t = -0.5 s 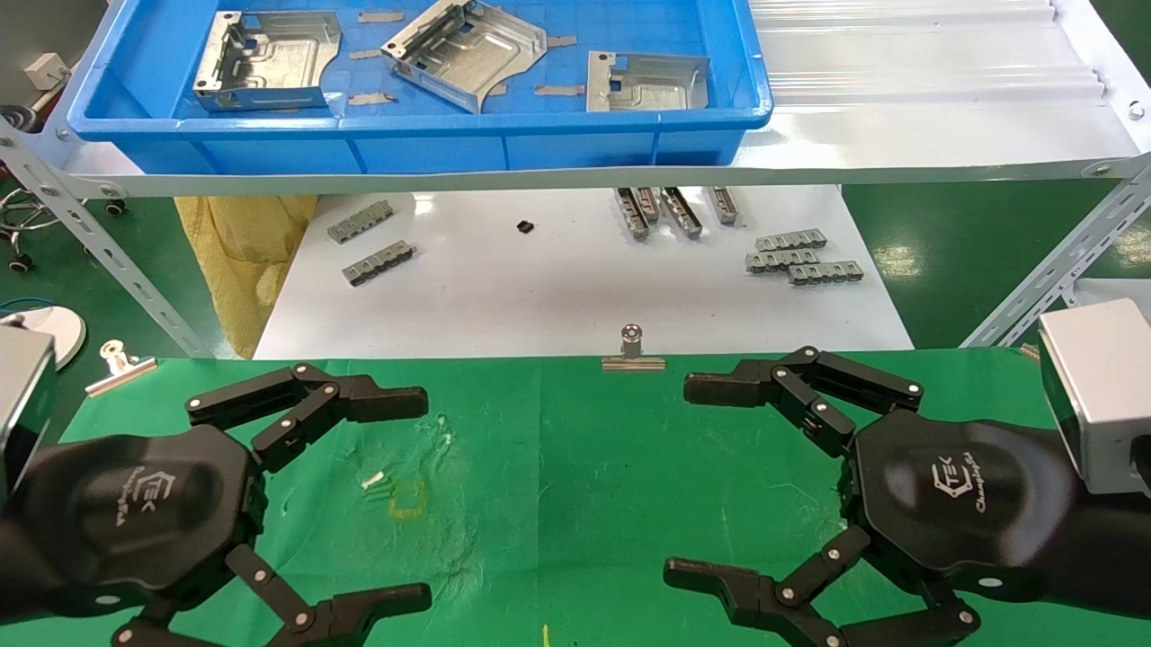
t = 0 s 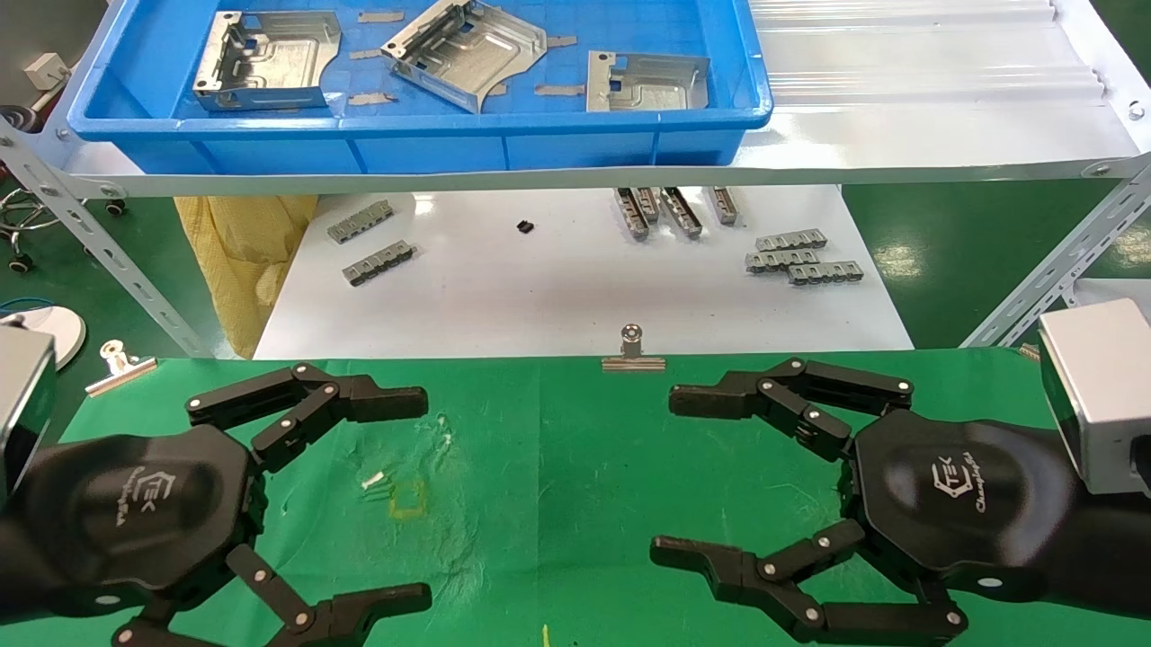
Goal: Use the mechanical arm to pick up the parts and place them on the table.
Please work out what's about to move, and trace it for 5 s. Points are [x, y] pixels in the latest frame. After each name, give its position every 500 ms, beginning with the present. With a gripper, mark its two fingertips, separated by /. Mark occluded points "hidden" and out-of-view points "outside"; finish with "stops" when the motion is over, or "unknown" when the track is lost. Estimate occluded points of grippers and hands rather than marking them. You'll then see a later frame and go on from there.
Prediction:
stamped silver metal bracket: [464, 52] [464, 52] [464, 52] [464, 52] [464, 52] [464, 52] [464, 52] [464, 144] [464, 236] [459, 324] [434, 400]
robot's left gripper: [421, 570]/[418, 413] [421, 569]/[418, 413] [459, 375]/[435, 247] [533, 17]/outside [482, 39]/outside [463, 44]/outside [440, 31]/[412, 6] outside [499, 21]/[492, 8] [443, 307]/[442, 293] [410, 427]/[411, 415]
robot's right gripper: [665, 556]/[673, 399] [649, 515]/[655, 428] [644, 480]/[646, 457] [644, 473]/[645, 463] [644, 474]/[645, 462] [645, 497]/[650, 442] [658, 542]/[666, 409] [673, 571]/[681, 391] stops

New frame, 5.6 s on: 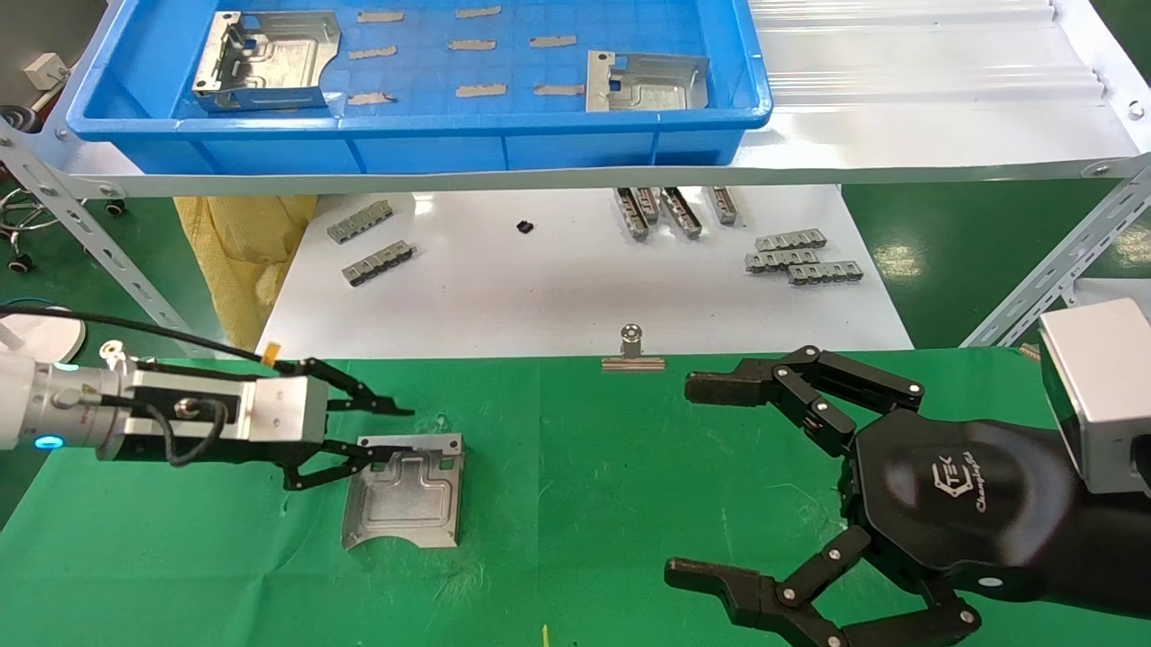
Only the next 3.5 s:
robot's left gripper: [410, 438]/[411, 418] [432, 436]/[427, 387] [429, 448]/[419, 368] [431, 451]/[417, 357] [430, 467]/[416, 359] [425, 515]/[416, 383] [420, 580]/[419, 419] [420, 574]/[418, 416]

